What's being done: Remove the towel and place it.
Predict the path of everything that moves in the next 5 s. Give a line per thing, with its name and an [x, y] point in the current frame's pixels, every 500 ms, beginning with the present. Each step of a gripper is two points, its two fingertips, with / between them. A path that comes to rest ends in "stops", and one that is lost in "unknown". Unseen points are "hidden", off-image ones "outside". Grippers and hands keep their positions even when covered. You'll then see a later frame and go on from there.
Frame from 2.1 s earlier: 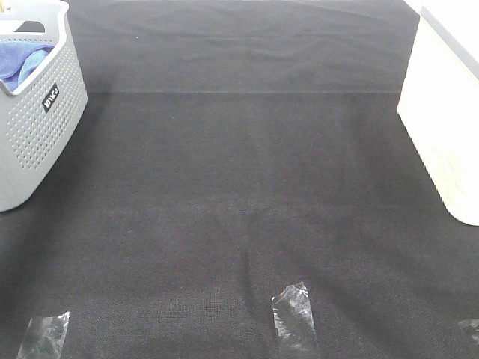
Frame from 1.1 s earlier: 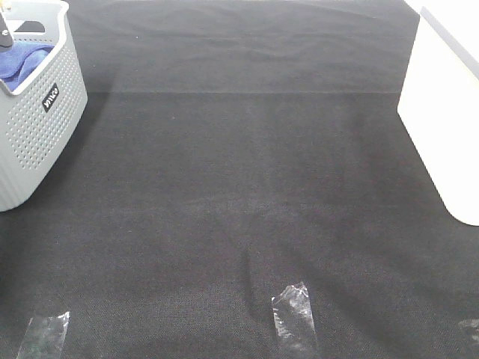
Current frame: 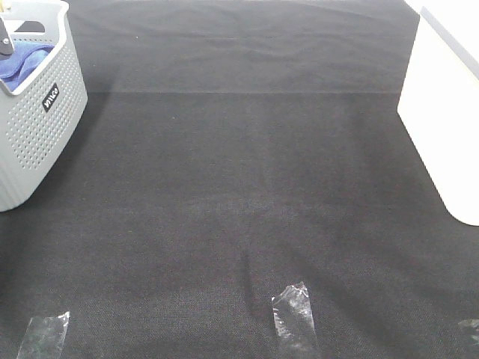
blue towel: [19, 63] [19, 62] [17, 56] [21, 43] [60, 41] [97, 43] [128, 50] [138, 57] [142, 61] [147, 64] [142, 58]
right gripper: outside outside outside outside outside [385, 94]/[422, 61] [297, 81]/[315, 52] [234, 80]/[246, 53] [214, 117]/[236, 87] [216, 104]/[225, 91] outside

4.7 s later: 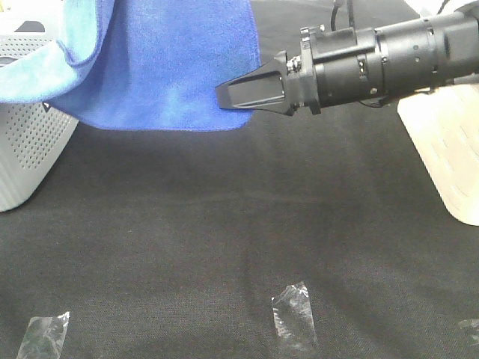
blue towel: [150, 66] [136, 50] [163, 45] [247, 54] [252, 56] [224, 55] [220, 53] [217, 53] [214, 54] stops

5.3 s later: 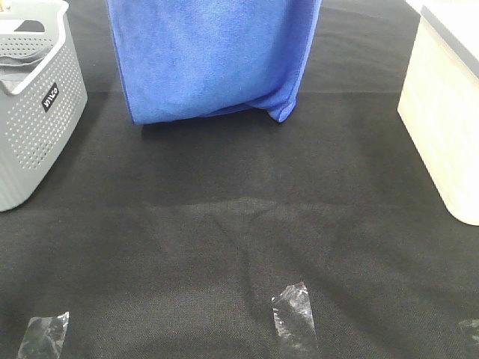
blue towel: [212, 55] [215, 65] [223, 78] [228, 88] [230, 148] [234, 222] [237, 248] [239, 250] [239, 251] stops
left gripper: outside outside outside [12, 49]/[12, 54] outside outside [15, 346]/[18, 349] outside outside outside outside
right gripper: outside outside outside [435, 32]/[438, 27] [457, 125]/[461, 122] [460, 244]/[464, 242] [440, 341]/[444, 344] outside outside outside outside

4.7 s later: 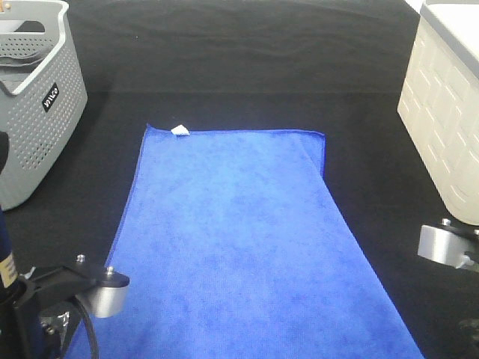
left gripper: outside outside outside outside outside outside [105, 212]/[160, 224] [114, 148]/[162, 151] [135, 119]/[176, 120] [136, 127]/[175, 127] [134, 135]/[172, 135]
right gripper: outside outside outside outside outside outside [365, 162]/[412, 152] [351, 101]/[396, 96] [339, 79]/[385, 78] [327, 100]/[371, 98] [315, 120]/[356, 119]

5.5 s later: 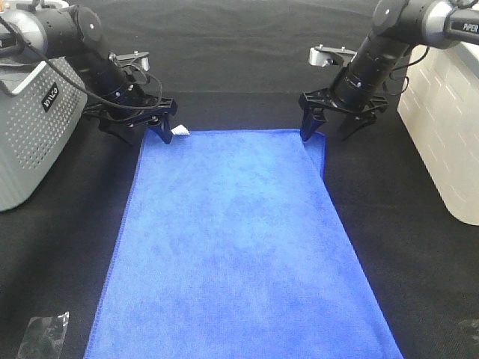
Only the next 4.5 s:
blue towel: [237, 254] [237, 254] [237, 254] [237, 254] [238, 255] [242, 254] [248, 246] [251, 233] [249, 223] [249, 218]
left gripper: [132, 144]/[168, 143] [133, 144]/[169, 143] [135, 143]/[172, 143] [148, 143]/[186, 144] [172, 146]/[191, 146] [179, 147]/[183, 147] [180, 130]/[184, 130] [179, 100]/[184, 99] [179, 78]/[183, 77] [181, 70]/[185, 69]
right gripper: [304, 140]/[342, 139] [303, 142]/[340, 142] [302, 142]/[338, 142] [298, 138]/[327, 139] [301, 139]/[313, 138] [312, 134]/[316, 133] [320, 113]/[324, 112] [322, 86]/[326, 85] [321, 65]/[324, 64] [319, 57]/[323, 56]

